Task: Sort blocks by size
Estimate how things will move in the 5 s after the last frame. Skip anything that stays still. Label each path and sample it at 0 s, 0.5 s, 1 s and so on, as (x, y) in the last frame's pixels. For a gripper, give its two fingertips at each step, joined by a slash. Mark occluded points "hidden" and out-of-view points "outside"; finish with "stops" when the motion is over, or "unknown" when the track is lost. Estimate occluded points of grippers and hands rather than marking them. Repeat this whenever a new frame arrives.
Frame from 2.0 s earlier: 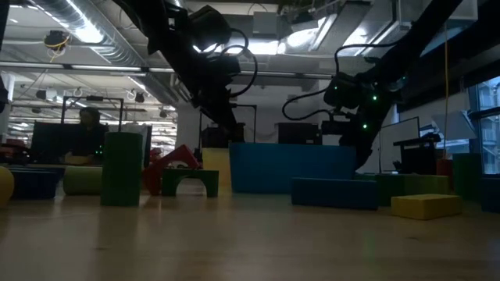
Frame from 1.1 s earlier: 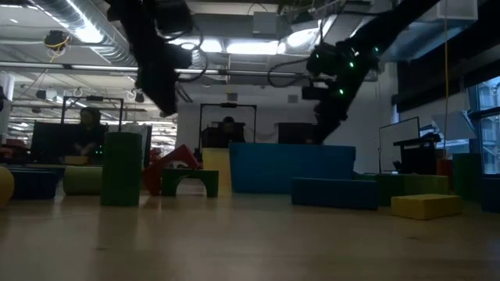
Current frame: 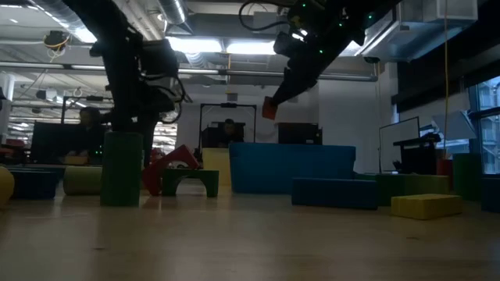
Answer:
yellow arch block: hidden hidden hidden hidden hidden hidden (188, 119) (228, 116) hidden hidden hidden
robot's left gripper: (139, 155)/(148, 155) (137, 165)/(146, 164) (137, 165)/(146, 164) (137, 165)/(146, 164) (135, 176)/(142, 177) (145, 171)/(146, 171) (194, 111)/(194, 111) (228, 114)/(229, 113) (205, 114)/(208, 113) (167, 143)/(165, 146) (162, 164)/(157, 168)
robot's right gripper: (271, 105)/(271, 105) (271, 104)/(271, 105) (270, 104)/(271, 105) (270, 103)/(271, 105) (274, 108)/(275, 108) (304, 108)/(304, 107) (321, 118)/(322, 119) (320, 118)/(322, 119) (319, 117)/(321, 119) (316, 113)/(317, 117) (316, 113)/(317, 117)

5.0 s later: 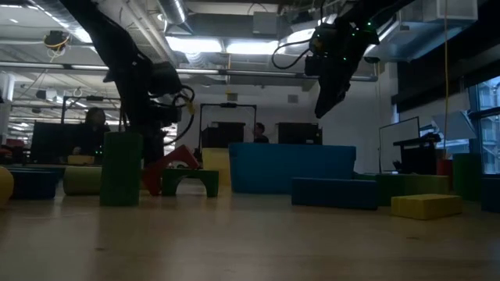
dark blue block: hidden hidden (195, 130) (228, 98) hidden hidden hidden hidden hidden hidden hidden
robot's left gripper: (162, 164)/(157, 168) (158, 181)/(154, 184) (180, 154)/(180, 154) (244, 92)/(243, 89) (262, 93)/(262, 91) (265, 114)/(266, 110) (255, 129)/(252, 128) (253, 131)/(250, 131) (253, 131)/(250, 131) (251, 121)/(249, 121) (215, 85)/(214, 82)
robot's right gripper: (316, 113)/(317, 117) (316, 113)/(317, 117) (349, 118)/(349, 124) (354, 112)/(357, 121) (358, 116)/(363, 122) (358, 119)/(365, 120) (373, 152)/(386, 150) (372, 168)/(390, 166) (363, 174)/(381, 174) (377, 186)/(392, 185) (361, 168)/(371, 167)

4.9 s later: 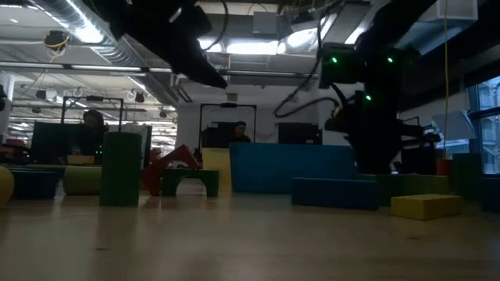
dark arch block: (373, 173) (317, 131) (273, 98) hidden hidden hidden hidden hidden hidden hidden hidden
red block: hidden hidden hidden hidden hidden hidden hidden hidden (150, 158) (208, 115) hidden
robot's left gripper: (224, 86)/(223, 84) (193, 88)/(193, 84) (159, 111)/(160, 106) (118, 123)/(126, 118) (104, 127)/(119, 121) (93, 142)/(112, 140) (95, 168)/(114, 168) (105, 181)/(112, 182) (156, 156)/(157, 156) (219, 109)/(221, 107) (236, 130)/(240, 128)
robot's right gripper: (364, 177)/(375, 176) (339, 124)/(346, 122) (263, 106)/(267, 105) (251, 127)/(258, 124) (251, 129)/(258, 123) (271, 120)/(273, 108) (292, 92)/(293, 82) (337, 74)/(339, 68) (380, 97)/(386, 93) (394, 118)/(405, 115) (416, 130)/(431, 128)

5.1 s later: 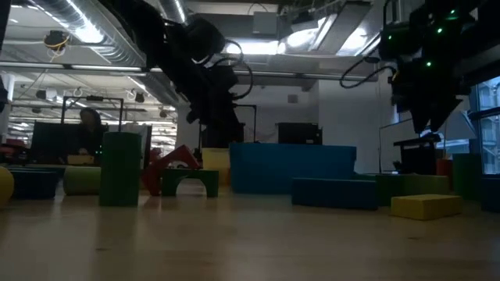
red cylinder block: (445, 175) (445, 175) (445, 175) (444, 175) (442, 173) (378, 150) (301, 131) hidden hidden hidden hidden
robot's left gripper: (234, 135)/(240, 132) (234, 136)/(240, 133) (234, 136)/(240, 133) (233, 136)/(239, 133) (233, 133)/(239, 130) (213, 103)/(217, 99) (150, 93)/(154, 87) (150, 87)/(151, 77) (144, 68)/(140, 51) (139, 88)/(125, 73) (133, 129)/(116, 119)
robot's right gripper: (419, 133)/(434, 131) (429, 154)/(444, 150) (436, 163)/(449, 158) (443, 173)/(453, 166) (446, 173)/(452, 169) (376, 146)/(383, 146) (292, 119)/(298, 124) (260, 127)/(266, 133) stops

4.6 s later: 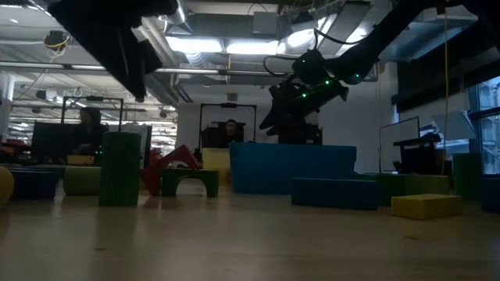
dark green cylinder block: (121, 169) (121, 169) (121, 169) (121, 169) (121, 169) (128, 165) (171, 135) (244, 99) (240, 111) hidden hidden
robot's left gripper: (138, 95)/(122, 81) (133, 130)/(115, 121) (130, 131)/(118, 121) (133, 137)/(112, 122) (134, 156)/(108, 145) (138, 167)/(118, 162) (186, 125)/(179, 118) (251, 94)/(254, 97) (240, 117)/(246, 118) (236, 131)/(243, 134) (235, 132)/(242, 135)
robot's right gripper: (261, 127)/(267, 133) (261, 128)/(267, 134) (261, 128)/(267, 134) (261, 128)/(267, 134) (261, 128)/(268, 134) (261, 113)/(266, 119) (302, 100)/(306, 100) (337, 105)/(342, 106) (357, 123)/(364, 125) (368, 161)/(377, 161) (369, 180)/(377, 179)

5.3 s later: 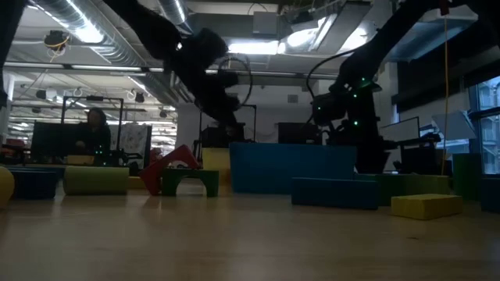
flat yellow plank block: (130, 183) (130, 183) (130, 183) (130, 183) (130, 183) (130, 183) hidden (214, 95) (242, 100) hidden hidden
robot's left gripper: (232, 125)/(237, 128) (188, 98)/(192, 97) (160, 98)/(158, 93) (139, 116)/(132, 111) (147, 148)/(137, 146) (136, 171)/(125, 172) (128, 188)/(119, 190) (183, 122)/(179, 121) (241, 105)/(241, 104) (264, 95)/(265, 91) (218, 63)/(215, 56)
robot's right gripper: (368, 187)/(376, 186) (320, 155)/(327, 155) (260, 124)/(266, 128) (257, 133)/(265, 138) (268, 112)/(274, 116) (304, 69)/(308, 75) (358, 39)/(362, 45) (391, 96)/(394, 99) (389, 131)/(394, 127) (383, 149)/(386, 146) (383, 176)/(384, 173)

